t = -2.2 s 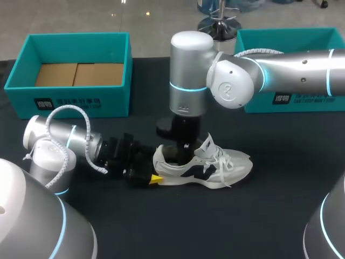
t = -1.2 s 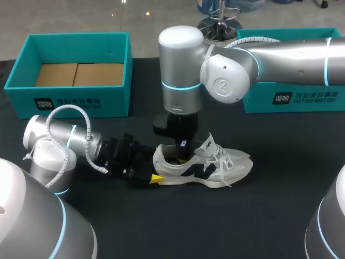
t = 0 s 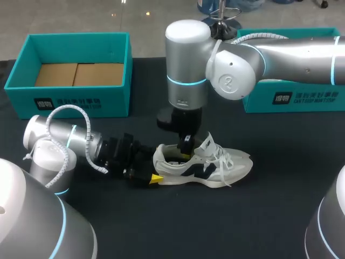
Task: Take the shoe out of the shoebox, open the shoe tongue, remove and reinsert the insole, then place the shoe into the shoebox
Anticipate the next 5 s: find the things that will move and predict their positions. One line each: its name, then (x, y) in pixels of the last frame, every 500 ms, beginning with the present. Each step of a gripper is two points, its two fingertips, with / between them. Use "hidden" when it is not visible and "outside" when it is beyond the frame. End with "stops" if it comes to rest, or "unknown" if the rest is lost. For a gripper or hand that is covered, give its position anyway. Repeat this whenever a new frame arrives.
robot's right gripper: (187, 159)/(187, 159) (184, 166)/(187, 157) (180, 175)/(184, 167) (180, 174)/(182, 171) (179, 175)/(179, 175) (179, 171)/(179, 171) (184, 158)/(184, 158) (185, 157)/(185, 157) (187, 158)/(187, 158) (186, 162)/(189, 154) (185, 171)/(189, 164)

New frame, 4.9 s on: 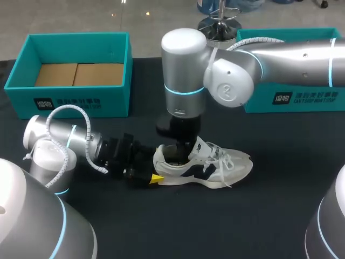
robot's right gripper: (186, 168)/(189, 160) (184, 172)/(186, 167) (184, 170)/(184, 170) (186, 171)/(186, 171) (187, 165)/(187, 165) (188, 157)/(188, 157) (188, 157)/(188, 157) (185, 160)/(188, 153) (186, 166)/(189, 157) (182, 173)/(186, 165) (185, 169)/(185, 168)

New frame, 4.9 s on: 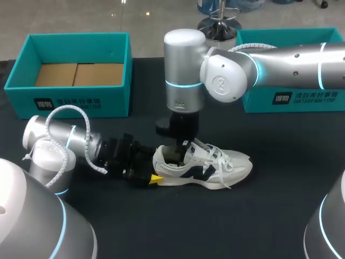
black insole: (202, 170) (202, 170) (201, 169) (201, 167) (201, 165) stops
robot's right gripper: (185, 169)/(186, 168) (185, 169)/(185, 168) (184, 168)/(184, 168) (184, 162)/(184, 162) (187, 159)/(188, 159) (190, 151)/(190, 151) (195, 151)/(196, 151) (188, 151)/(189, 151) (182, 154)/(188, 143) (184, 149)/(189, 134) (180, 147)/(183, 133)

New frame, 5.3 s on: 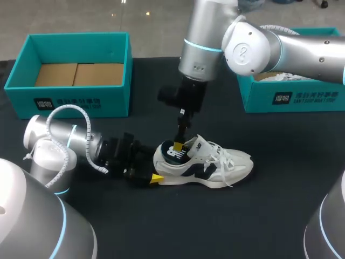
black insole: (202, 162) (202, 163) (202, 163) (197, 156) (185, 128) (181, 82) (180, 69) (179, 66) (178, 62) (175, 57) (173, 52)
robot's right gripper: (176, 151)/(179, 138) (174, 160)/(176, 148) (177, 152)/(177, 150) (174, 142)/(174, 142) (168, 101)/(168, 101) (160, 57)/(161, 56) (158, 44)/(158, 43) (158, 44)/(158, 43) (156, 35)/(156, 35) (159, 12)/(159, 12) (166, 19)/(166, 18)

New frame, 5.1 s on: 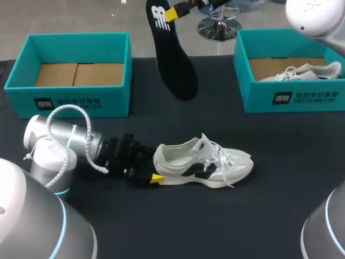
black insole: (172, 51) (176, 40) (179, 28) (182, 16) (182, 15) (182, 15) (182, 15) (182, 15) (184, 12) (189, 5) (190, 5)
robot's left gripper: (165, 160)/(162, 178) (165, 160)/(162, 178) (165, 160)/(162, 178) (165, 160)/(162, 178) (164, 156)/(162, 178) (156, 154)/(153, 177) (141, 150)/(131, 173) (134, 145)/(122, 166) (137, 145)/(126, 165) (137, 145)/(126, 166) (141, 143)/(129, 164)
robot's right gripper: (166, 17)/(167, 17) outside outside outside outside outside outside outside outside outside outside

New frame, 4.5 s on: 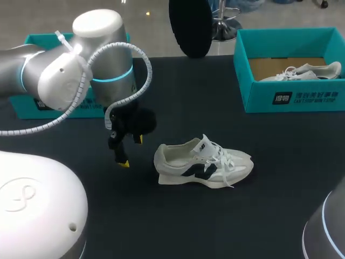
white sneaker: (203, 166) (203, 166) (203, 166) (203, 165) (203, 165) (203, 165) (202, 166) (198, 170) (190, 173) (174, 176) (169, 181)
black insole: (189, 5) (190, 5) (190, 5) (190, 5) (190, 5) (190, 5) (190, 5) (191, 3) (194, 2) (198, 1) (199, 1)
robot's left gripper: (137, 145)/(126, 166) (141, 143)/(129, 164) (158, 138)/(150, 160) (171, 140)/(166, 161) (181, 135)/(175, 157) (182, 140)/(178, 157) (182, 151)/(181, 153) (181, 152)/(180, 153) (182, 146)/(181, 147) (178, 150)/(176, 151) (181, 156)/(179, 156)

